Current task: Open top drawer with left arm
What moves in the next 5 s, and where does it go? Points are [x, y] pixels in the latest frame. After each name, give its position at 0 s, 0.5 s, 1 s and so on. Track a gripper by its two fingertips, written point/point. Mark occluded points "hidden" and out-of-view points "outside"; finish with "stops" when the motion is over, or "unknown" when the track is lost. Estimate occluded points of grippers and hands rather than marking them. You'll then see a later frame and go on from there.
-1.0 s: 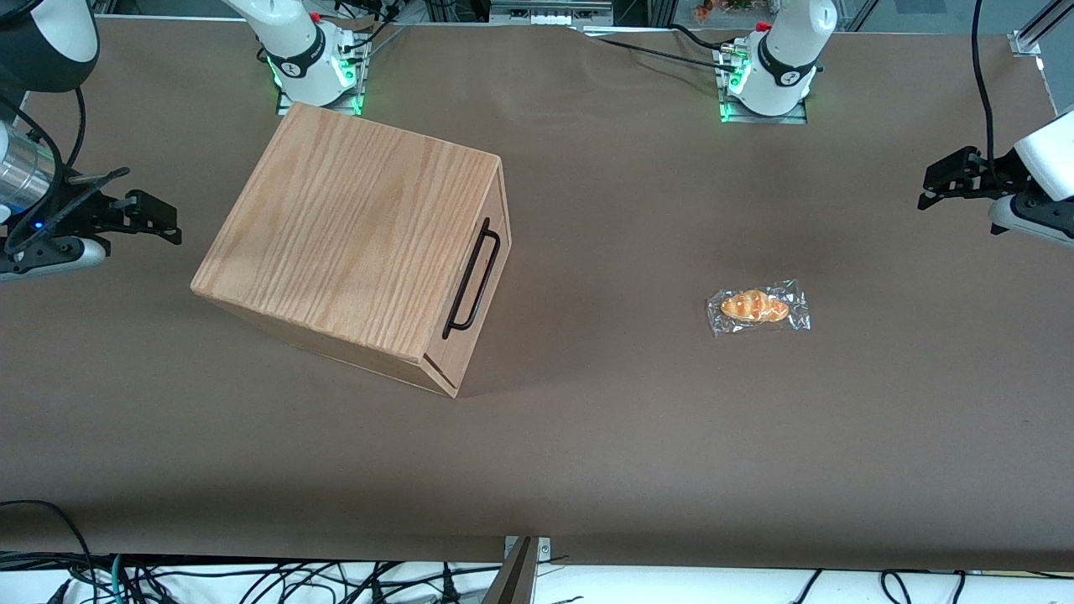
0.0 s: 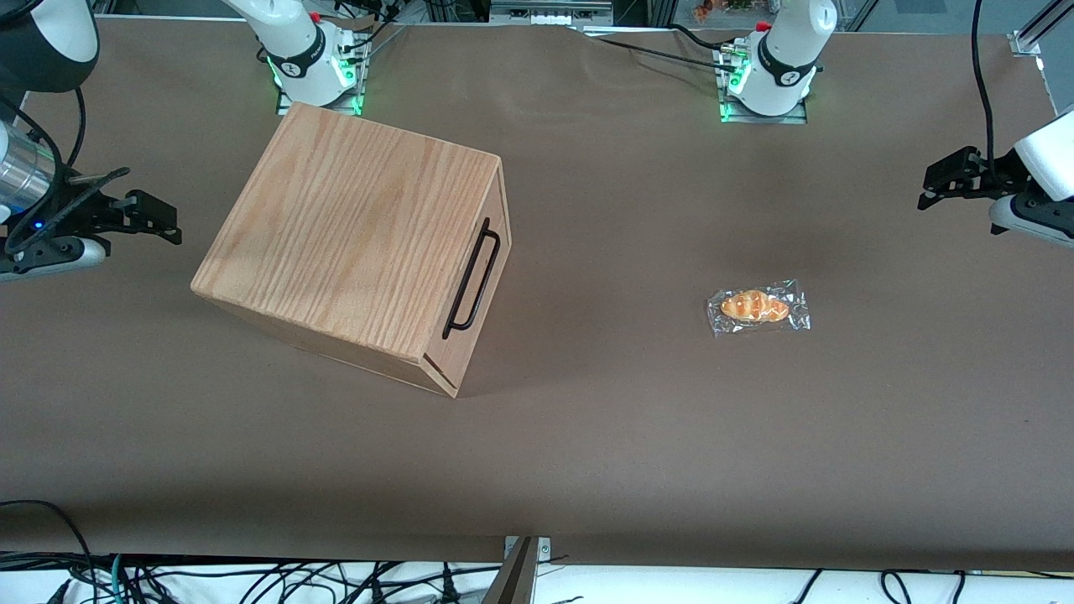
wooden top drawer with black handle: [386, 248] [386, 248] [386, 248] [386, 248] [386, 248] [386, 248] [386, 248] [386, 248] [386, 248] [387, 248] [407, 254]
gripper: [924, 203]/[993, 225] [924, 203]/[993, 224] [924, 203]/[993, 224] [921, 203]/[990, 225] [833, 223]/[889, 251] [674, 221]/[720, 247] [557, 246]/[606, 263] [493, 243]/[541, 258] [482, 255]/[529, 268] [487, 263]/[534, 276] [507, 284]/[555, 295]

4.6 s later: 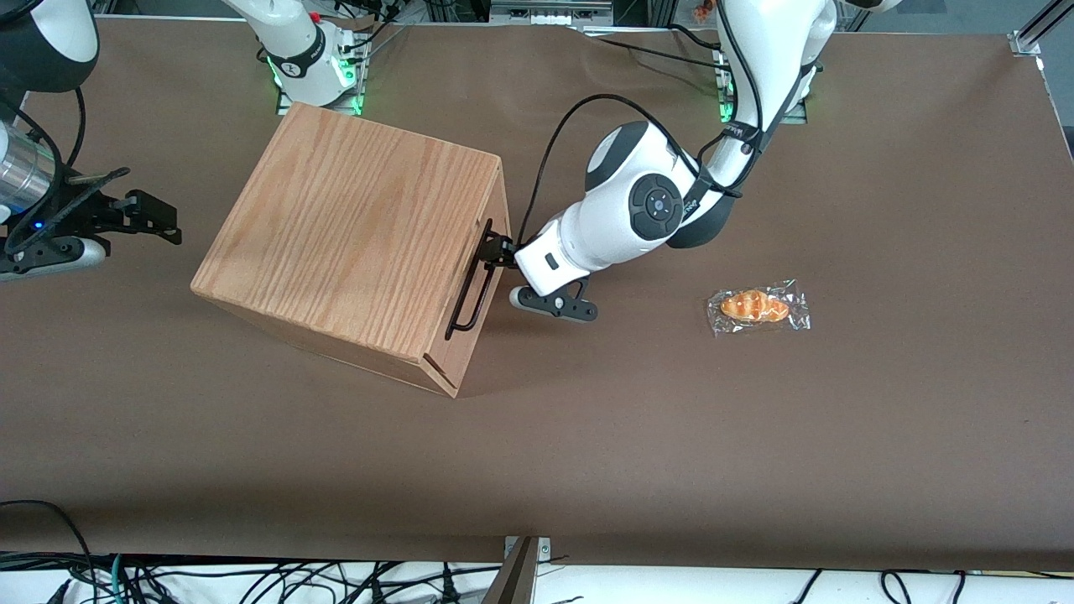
wooden top drawer with black handle: [388, 248] [413, 256] [438, 264] [457, 270] stops
gripper: [488, 266]/[536, 278] [510, 286]/[558, 297] [533, 307]/[582, 315] [554, 320]/[602, 326] [576, 334]/[624, 337] [605, 333]/[653, 335] [697, 316]/[751, 317] [829, 304]/[888, 315] [916, 239]/[983, 256] [907, 189]/[978, 205] [905, 199]/[976, 212]

